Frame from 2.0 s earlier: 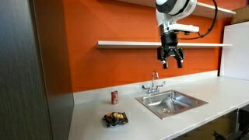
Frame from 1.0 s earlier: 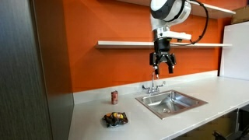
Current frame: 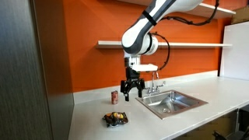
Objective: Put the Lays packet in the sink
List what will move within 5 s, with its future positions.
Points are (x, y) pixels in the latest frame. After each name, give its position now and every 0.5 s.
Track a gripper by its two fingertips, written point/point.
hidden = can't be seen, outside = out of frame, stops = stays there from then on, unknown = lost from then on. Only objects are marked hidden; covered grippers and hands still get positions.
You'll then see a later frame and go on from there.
dark Lays chip packet: (115, 119) (115, 119) (115, 119) (115, 119) (115, 119) (115, 119) (114, 119) (113, 119) (112, 119) (112, 114) (113, 103)
gripper: (139, 97)/(128, 100) (132, 104)/(121, 107) (127, 108)/(116, 112) (122, 112)/(111, 117) (120, 115)/(109, 120) (120, 116)/(109, 121) (120, 116)/(109, 120) (118, 117)/(113, 119) (116, 118)/(115, 118) (116, 114)/(115, 114) (115, 103)/(114, 103)

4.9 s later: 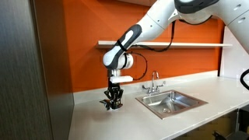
dark Lays chip packet: (112, 104) (120, 96) (138, 90) (152, 88) (164, 86) (168, 92) (170, 102) (170, 109) (169, 111) (167, 112) (166, 112)
gripper: (115, 104)/(114, 105) (122, 97)/(121, 97) (140, 91)/(139, 91) (157, 87)/(156, 88) (166, 87)/(165, 87) (171, 93)/(170, 93) (172, 103)/(171, 103) (172, 110)/(171, 110) (172, 112)/(171, 112) (174, 111)/(167, 112) (172, 103)/(162, 104)

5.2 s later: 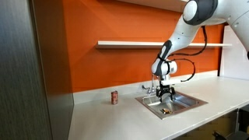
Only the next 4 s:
gripper: (171, 100)/(162, 102) (175, 98)/(165, 99) (184, 98)/(173, 100) (190, 97)/(179, 99) stops

